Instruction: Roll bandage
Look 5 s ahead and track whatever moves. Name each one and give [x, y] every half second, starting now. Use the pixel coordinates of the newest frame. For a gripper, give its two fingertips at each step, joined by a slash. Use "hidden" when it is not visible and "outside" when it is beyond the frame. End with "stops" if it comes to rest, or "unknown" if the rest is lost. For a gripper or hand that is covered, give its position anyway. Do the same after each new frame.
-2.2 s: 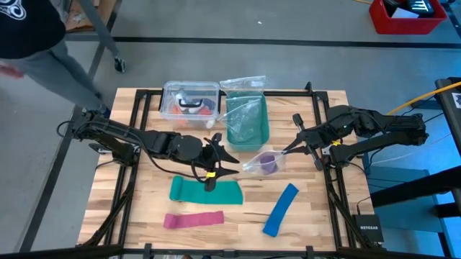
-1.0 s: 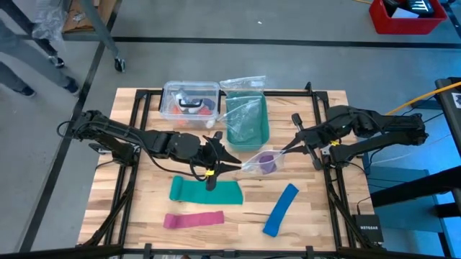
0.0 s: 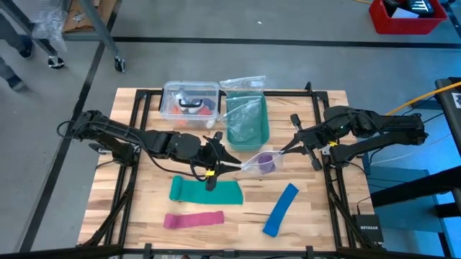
clear zip bag: [263, 161] [263, 162] [263, 163] [263, 163] [262, 163] [262, 163] [262, 163] [263, 163] [256, 165] [245, 168] [244, 168]
rolled purple bandage: [266, 163] [266, 164] [267, 164] [266, 164] [265, 164] [265, 164] [265, 165] [266, 165] [256, 170] [240, 175] [239, 174]
robot's left gripper: [241, 163]/[241, 168] [241, 163]/[241, 168] [240, 165]/[239, 171] [240, 165]/[240, 169] [240, 167]/[240, 167] [240, 165]/[240, 169] [241, 165]/[240, 170] [241, 165]/[241, 166] [240, 166]/[240, 166] [235, 168]/[235, 168] [233, 169]/[233, 169]
robot's right gripper: [279, 153]/[279, 153] [280, 154]/[280, 154] [280, 154]/[280, 154] [280, 154]/[280, 154] [279, 153]/[279, 153] [279, 154]/[279, 154] [279, 154]/[279, 154] [279, 154]/[279, 154] [280, 155]/[279, 153] [258, 155]/[256, 147] [242, 166]/[239, 159]

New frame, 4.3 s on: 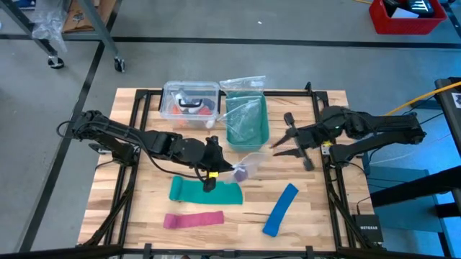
robot's right gripper: [273, 155]/[271, 149] [243, 161]/[241, 155] [241, 166]/[238, 159] [235, 167]/[233, 160] [235, 167]/[233, 161] [236, 168]/[235, 165] [238, 169]/[238, 168] [237, 168]/[236, 168] [236, 166]/[236, 165] [235, 166]/[235, 166] [237, 170]/[236, 168]

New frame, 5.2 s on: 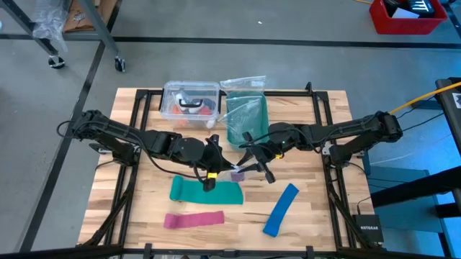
clear zip bag: [239, 172] [239, 171] [238, 172] [236, 175] [236, 176] [236, 176] [236, 176] [236, 176] [234, 177] stops
rolled purple bandage: [238, 176] [237, 175] [237, 176] [234, 180] [233, 180] [232, 179] [233, 179] [234, 179] [229, 180] [223, 180] [222, 181]

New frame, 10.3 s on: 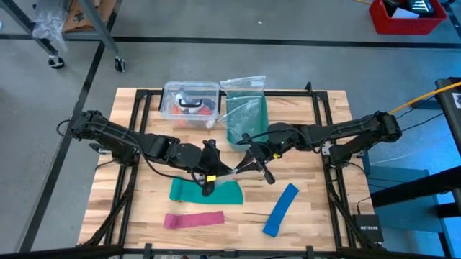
robot's left gripper: [232, 173]/[232, 173] [232, 171]/[232, 178] [234, 164]/[234, 170] [234, 165]/[234, 166] [236, 165]/[236, 165] [237, 162]/[237, 162] [236, 158]/[236, 158] [234, 161]/[234, 168] [236, 158]/[237, 167] stops

